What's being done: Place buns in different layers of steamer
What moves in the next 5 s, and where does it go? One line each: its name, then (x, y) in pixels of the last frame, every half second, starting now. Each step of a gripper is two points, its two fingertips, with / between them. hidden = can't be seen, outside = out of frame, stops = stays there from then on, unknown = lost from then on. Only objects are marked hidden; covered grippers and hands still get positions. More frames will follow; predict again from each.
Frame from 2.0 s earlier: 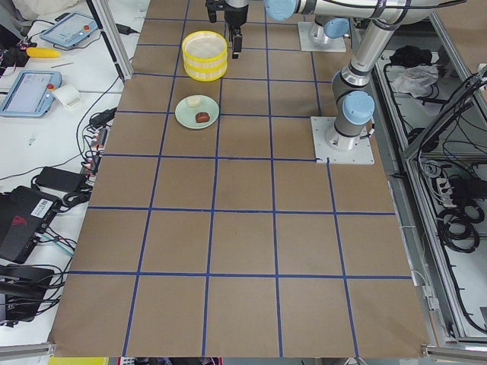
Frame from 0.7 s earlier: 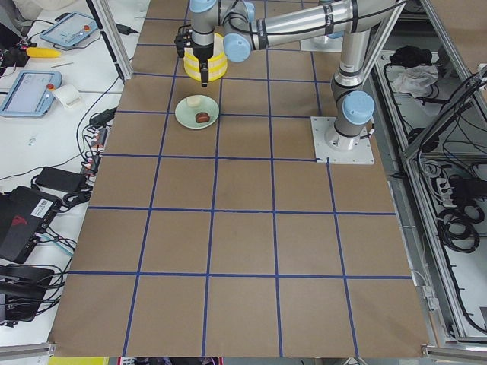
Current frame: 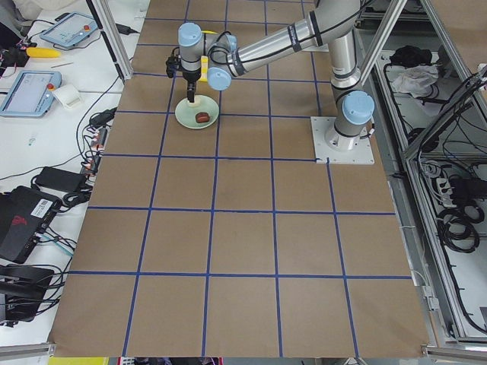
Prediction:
white bun: (193, 101) (193, 101) (193, 101) (193, 101) (193, 98) (192, 92) (192, 86) (194, 82) (195, 77) (198, 67) (201, 56)
yellow steamer layer: (205, 50) (205, 50) (205, 50) (205, 50) (205, 50) (205, 50) (205, 49) (205, 43) (205, 38) (205, 25) (206, 9)
robot's left gripper: (192, 102)/(194, 86) (191, 106)/(193, 90) (192, 108)/(193, 93) (192, 110)/(193, 95) (192, 109)/(193, 98) (191, 100)/(191, 99) (191, 86)/(191, 85) (195, 79)/(195, 77) (196, 75)/(196, 74) (198, 69)/(198, 68) (202, 52)/(203, 51)
robot's right gripper: outside (217, 11)/(218, 1) (211, 28)/(212, 17) (208, 35)/(210, 25) (209, 40)/(210, 30) (206, 40)/(207, 30) (207, 41)/(208, 35) (210, 37)/(210, 36) (209, 32)/(209, 31) (208, 14)/(208, 13) outside

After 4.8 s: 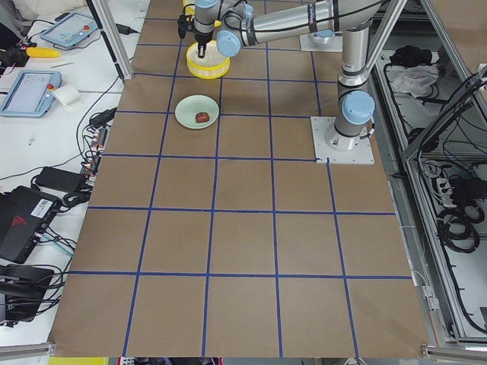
yellow steamer layer: (205, 10) (208, 7) (210, 4) (210, 2) (211, 2) (211, 2) (208, 5) (204, 11) (202, 25) (201, 42) (203, 44)
robot's left gripper: (201, 58)/(201, 57) (203, 45)/(204, 43) (202, 52)/(202, 50) (206, 55)/(206, 50) (207, 54)/(207, 37) (208, 51)/(208, 33) (203, 57)/(202, 39) (201, 82)/(198, 66) (204, 103)/(200, 89) (206, 115)/(202, 102) (205, 120)/(202, 107)
robot's right gripper: outside outside outside outside outside outside outside (209, 3)/(210, 2) (205, 25)/(206, 25) (209, 33)/(209, 32) (212, 34)/(212, 34)

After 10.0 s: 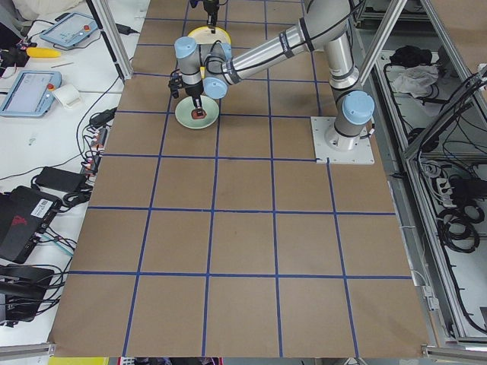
brown bun: (199, 114) (197, 110) (196, 106) (196, 99) (196, 86) (197, 73) (199, 59) (205, 43) (209, 38) (210, 40) (211, 42)
robot's left gripper: (200, 115)/(200, 114) (201, 116)/(200, 114) (199, 112)/(198, 111) (197, 102)/(197, 100) (197, 100)/(197, 98) (197, 81)/(196, 79) (205, 49)/(204, 47) (211, 38)/(210, 37) (209, 42)/(207, 35) (211, 44)/(206, 26) (213, 42)/(207, 25)
robot's right gripper: (215, 33)/(215, 32) (215, 34)/(215, 33) (214, 33)/(215, 32) (214, 34)/(215, 32) (212, 34)/(215, 28) (212, 17)/(215, 8) outside outside outside stops

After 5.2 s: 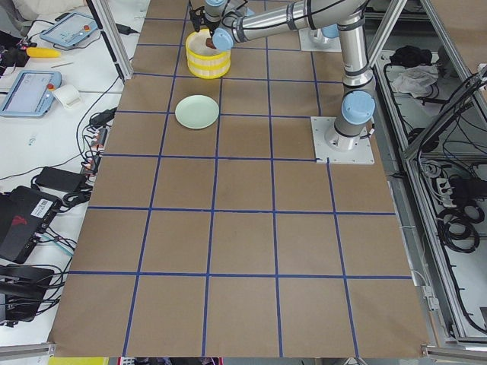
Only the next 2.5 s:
robot's left gripper: (213, 41)/(207, 23) (211, 50)/(208, 33) (217, 67)/(216, 52) (233, 68)/(230, 54) (239, 65)/(236, 51) (240, 67)/(237, 52)

